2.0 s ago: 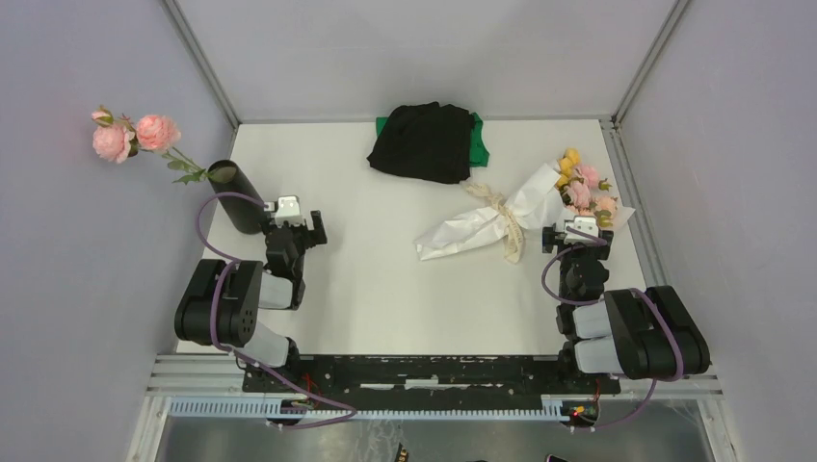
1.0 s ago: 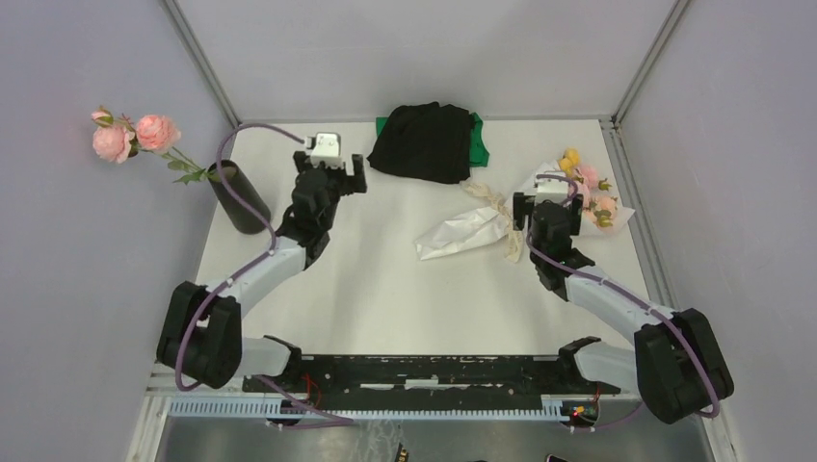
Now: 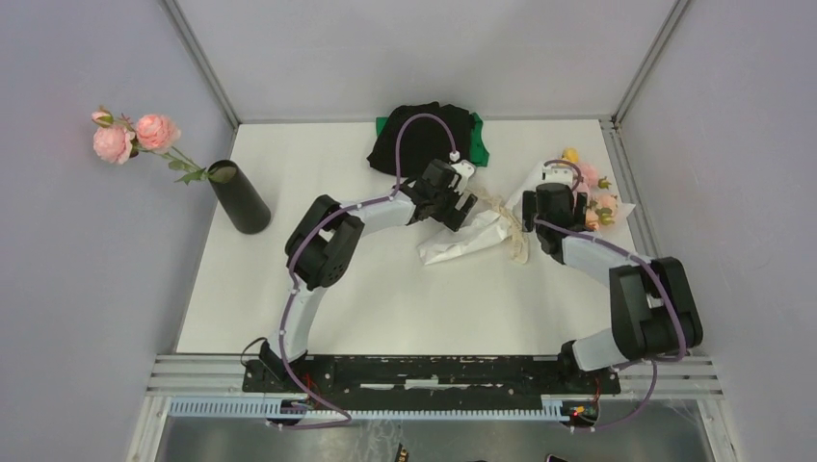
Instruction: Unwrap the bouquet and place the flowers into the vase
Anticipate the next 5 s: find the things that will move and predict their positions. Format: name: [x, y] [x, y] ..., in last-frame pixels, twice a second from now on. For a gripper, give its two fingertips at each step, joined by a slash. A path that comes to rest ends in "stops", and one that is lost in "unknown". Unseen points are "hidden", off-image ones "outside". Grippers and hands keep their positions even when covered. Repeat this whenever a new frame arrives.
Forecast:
bouquet wrapped in white paper: [529, 212] [509, 200] [512, 202] [514, 202] [510, 206] [489, 220] [455, 235] [443, 243] stops
cream ribbon: [506, 221] [511, 212] [514, 209] [501, 215] [488, 224] [459, 241] [424, 258] [412, 265] [416, 265] stops
black cloth: [423, 143] [423, 143] [423, 143] [423, 143] [423, 143] [420, 142] [415, 140] [410, 140] [405, 141] [394, 143] [358, 146]
green cloth: [434, 140] [434, 140] [434, 140] [434, 140] [434, 140] [432, 140] [429, 140] [426, 141] [423, 142] [416, 144] [385, 151]
robot's left gripper: [437, 205]/[462, 222] [446, 224]/[469, 245] [450, 239]/[475, 260] [422, 196]/[454, 205] [408, 183]/[439, 187] [403, 183]/[434, 187] [381, 184]/[413, 184] [373, 140]/[405, 135] [412, 150]/[437, 147] [372, 153]/[394, 141] [303, 161]/[321, 139]
robot's right gripper: [535, 219]/[571, 220] [521, 188]/[555, 188] [527, 161]/[564, 162] [509, 201]/[543, 198] [498, 218]/[526, 215] [479, 249]/[495, 244] [434, 268]/[450, 258] [435, 254]/[458, 240] [445, 242]/[471, 228] [444, 247]/[469, 233] [440, 253]/[465, 237]

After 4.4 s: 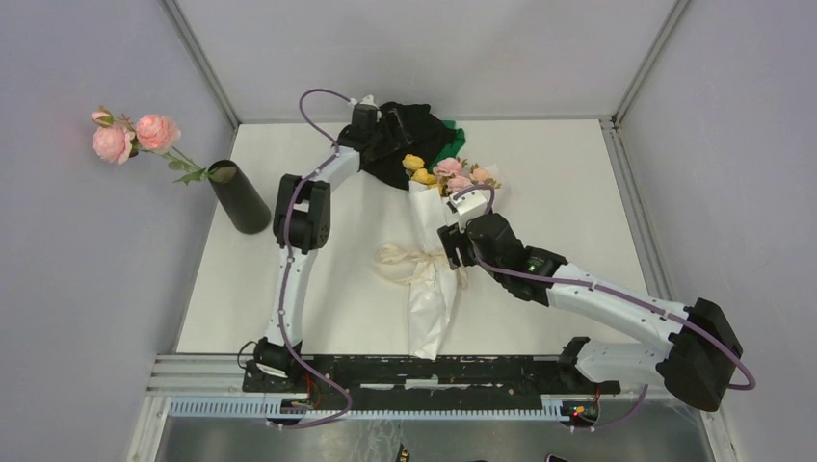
bouquet wrapped in white paper: [444, 244] [444, 244] [444, 244] [444, 244] [444, 244] [444, 244] [444, 247] [440, 242] [432, 229] stops
cream ribbon: [419, 264] [419, 264] [419, 264] [419, 264] [419, 264] [419, 264] [421, 266] [419, 258] [413, 244] [415, 245] [418, 248]
black cloth: [400, 143] [363, 145] [326, 148] [303, 150] stops
green cloth: [420, 143] [389, 150] [359, 157] [337, 159] stops
robot's left gripper: [388, 151]/[410, 141] [306, 162]/[324, 141] [331, 148]/[354, 132] [372, 158]/[402, 151] [354, 172]/[381, 161] [367, 167]/[395, 160] [380, 177]/[412, 176] [389, 213]/[420, 213] [392, 186]/[423, 184] [356, 206]/[390, 201] [350, 237]/[383, 231]
robot's right gripper: [445, 245]/[470, 231] [440, 252]/[465, 237] [437, 258]/[460, 242] [442, 243]/[472, 227] [446, 241]/[476, 226] [458, 238]/[492, 225] [465, 231]/[498, 223] [448, 235]/[479, 223] [439, 210]/[469, 199] [438, 205]/[469, 195] [453, 222]/[486, 211]

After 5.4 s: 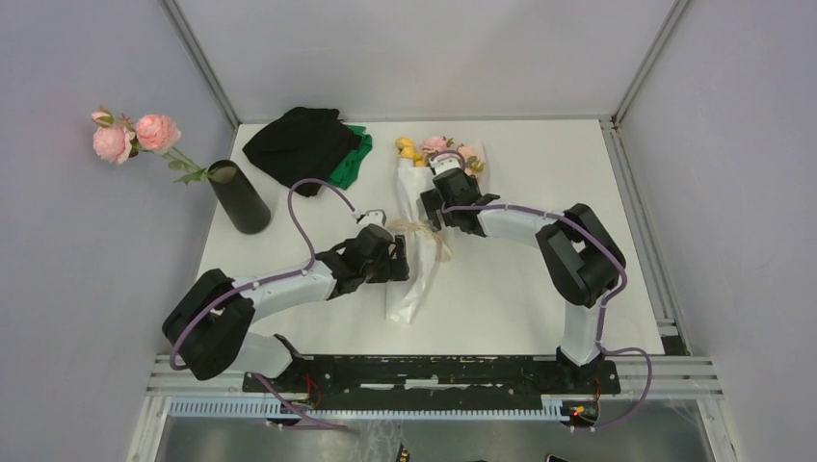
bouquet wrapped in white paper: [426, 219] [425, 217] [423, 216] [422, 215] [422, 213] [420, 213] [419, 213] [416, 210] [417, 208] [434, 210] [451, 213]
cream ribbon: [416, 236] [414, 234] [411, 235] [410, 235] [412, 231] [410, 231] [408, 231] [409, 230] [412, 230] [425, 232] [438, 234]
robot's left gripper: [373, 270]/[406, 268] [373, 256]/[406, 253] [364, 215]/[399, 209] [380, 221]/[413, 218] [395, 221]/[426, 218] [388, 222]/[419, 217] [384, 219]/[414, 214] [381, 221]/[412, 216] [379, 223]/[410, 218] [388, 215]/[418, 210] [391, 215]/[420, 210]
robot's right gripper: [439, 219]/[469, 208] [444, 215]/[470, 204] [437, 233]/[452, 224] [433, 237]/[448, 228] [436, 229]/[451, 220] [437, 224]/[452, 217] [429, 230]/[444, 222] [424, 226]/[437, 218] [432, 218]/[432, 218] [447, 201]/[447, 201] [455, 223]/[455, 223]

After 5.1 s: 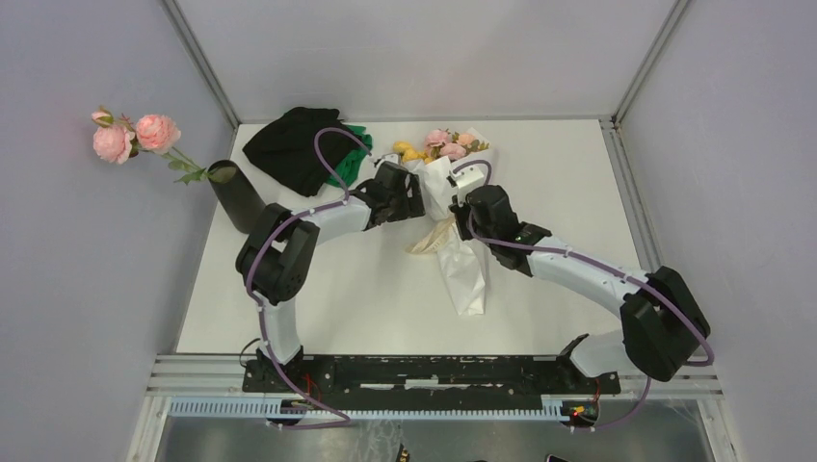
cream ribbon: [442, 235] [443, 235] [443, 235] [450, 233] [458, 234] [458, 234] stops
robot's left gripper: [393, 215]/[422, 210] [434, 178]/[462, 171] [435, 206]/[461, 200] stops
robot's right gripper: [457, 216]/[457, 216] [459, 218]/[459, 218] [460, 218]/[460, 218] [473, 217]/[473, 217] [477, 220]/[490, 214] [481, 214]/[497, 208] [479, 209]/[494, 203] [481, 209]/[499, 203] [485, 222]/[503, 215] [493, 228]/[497, 226] [500, 217]/[500, 217]

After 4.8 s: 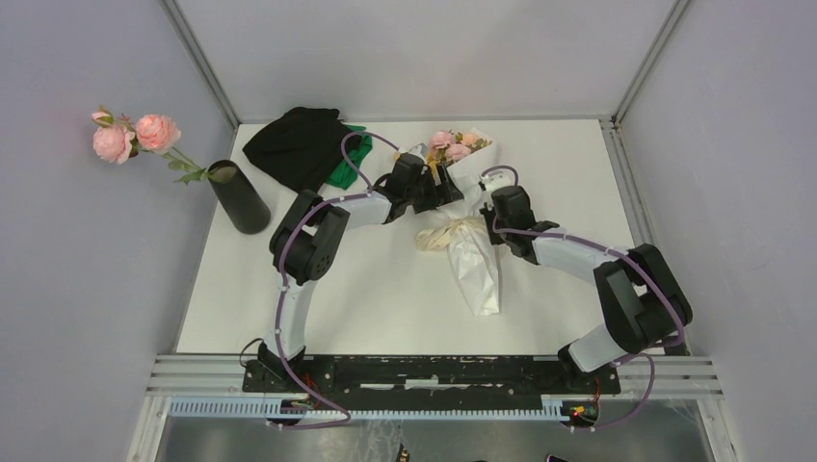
bouquet wrapped in white paper: [463, 211] [461, 211] [458, 210] [451, 210] [447, 210] [444, 211] [442, 211] stops
cream ribbon: [457, 232] [472, 225] [483, 220] [484, 223] [479, 230] [472, 235] [472, 234] [471, 230] [470, 228] [465, 226] [451, 222]
robot's left gripper: [437, 205]/[461, 197] [436, 204]/[459, 196] [430, 202]/[452, 193] [422, 201]/[444, 191] [414, 198]/[438, 189] [395, 194]/[424, 187] [380, 246]/[409, 244] [397, 234]/[426, 237] [420, 228]/[429, 230] [412, 218]/[412, 218] [363, 203]/[363, 203]
robot's right gripper: [495, 228]/[495, 228] [514, 202]/[514, 202] [579, 167]/[579, 167] [611, 162]/[611, 162] [539, 195]/[565, 195] [467, 192]/[482, 188] [431, 190]/[444, 185] [427, 196]/[439, 191] stops

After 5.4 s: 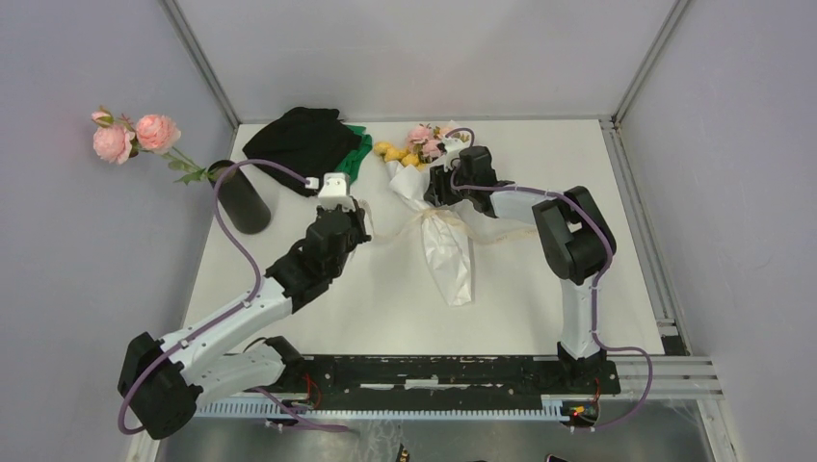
robot's left gripper: [362, 209]/[362, 209] [327, 210]/[328, 210] [344, 216]/[347, 215] [388, 198]/[389, 198] [414, 192]/[414, 192] [422, 195]/[422, 195] [423, 201]/[424, 201] [419, 204]/[419, 204] [410, 187]/[410, 187] [393, 198]/[400, 198] [380, 200]/[414, 201]
robot's right gripper: [426, 198]/[438, 193] [425, 197]/[437, 193] [428, 195]/[442, 189] [451, 195]/[473, 185] [455, 211]/[475, 200] [440, 220]/[459, 207] [439, 222]/[446, 217] [447, 209]/[447, 209] [454, 206]/[454, 206] [464, 215]/[464, 215] [463, 216]/[463, 216]

